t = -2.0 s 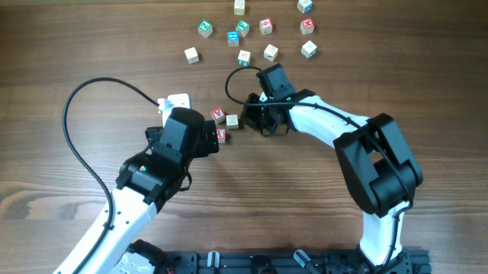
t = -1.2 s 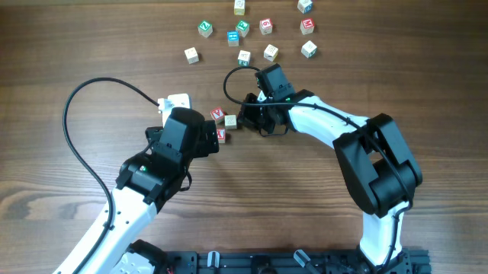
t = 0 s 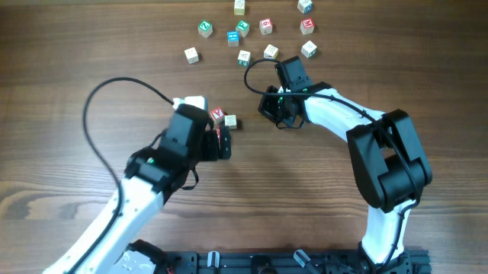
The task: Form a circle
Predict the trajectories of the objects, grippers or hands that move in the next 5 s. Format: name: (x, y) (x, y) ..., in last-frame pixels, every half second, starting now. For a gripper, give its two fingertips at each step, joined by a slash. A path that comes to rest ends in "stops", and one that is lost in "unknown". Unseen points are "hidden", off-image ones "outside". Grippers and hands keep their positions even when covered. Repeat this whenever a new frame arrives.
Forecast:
robot's left gripper: (190, 136)/(227, 136) (204, 145)/(237, 149) (210, 139)/(231, 142) (212, 135)/(230, 138) (209, 136)/(226, 138) (214, 137)/(220, 138) (207, 137)/(217, 142) (192, 136)/(223, 149) (191, 150)/(223, 145) (193, 163)/(199, 158) (206, 147)/(206, 147)

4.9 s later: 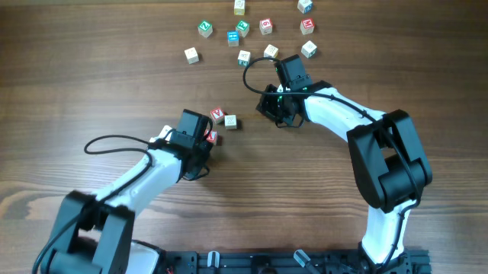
robot's left gripper: (201, 154)/(201, 154) (209, 145)/(209, 144) (213, 143)/(213, 143) (214, 145)/(214, 145) (200, 142)/(200, 142) (206, 141)/(206, 141) (210, 143)/(210, 143) (207, 142)/(207, 142) (202, 136)/(202, 136) (207, 139)/(207, 139) (208, 137)/(208, 137)

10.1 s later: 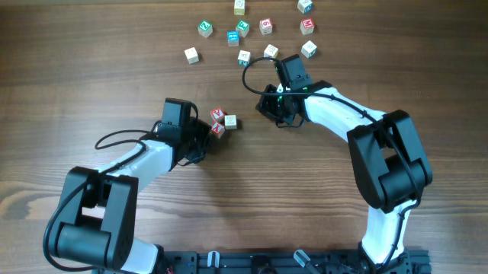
robot's left gripper: (214, 137)/(214, 137) (216, 144)/(216, 144) (218, 141)/(218, 141) (223, 141)/(223, 141) (223, 147)/(223, 147) (218, 156)/(218, 156) (185, 146)/(185, 146) (185, 122)/(185, 122) (197, 121)/(197, 121) (204, 121)/(204, 121) (205, 120)/(205, 120)

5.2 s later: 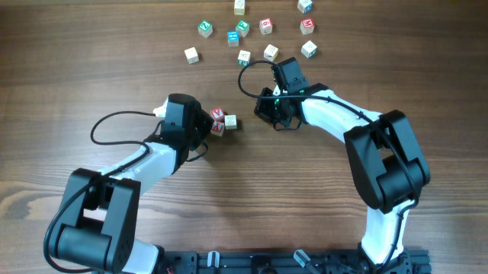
robot's left gripper: (208, 119)/(208, 119) (211, 119)/(211, 119) (211, 120)/(211, 119) (212, 120)/(212, 120) (212, 118)/(212, 118) (213, 120)/(213, 120) (207, 119)/(207, 119) (205, 138)/(205, 138) (208, 135)/(208, 135) stops

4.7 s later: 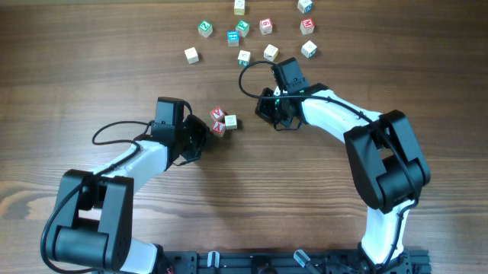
robot's left gripper: (212, 134)/(212, 134) (211, 134)/(211, 134) (210, 135)/(210, 134) (209, 141)/(209, 141) (194, 144)/(194, 144) (189, 143)/(189, 143) stops
robot's right gripper: (259, 113)/(259, 113) (259, 113)/(259, 113) (259, 113)/(259, 113) (258, 123)/(258, 123) (242, 136)/(243, 136) (234, 139)/(234, 139) (231, 135)/(231, 135) stops

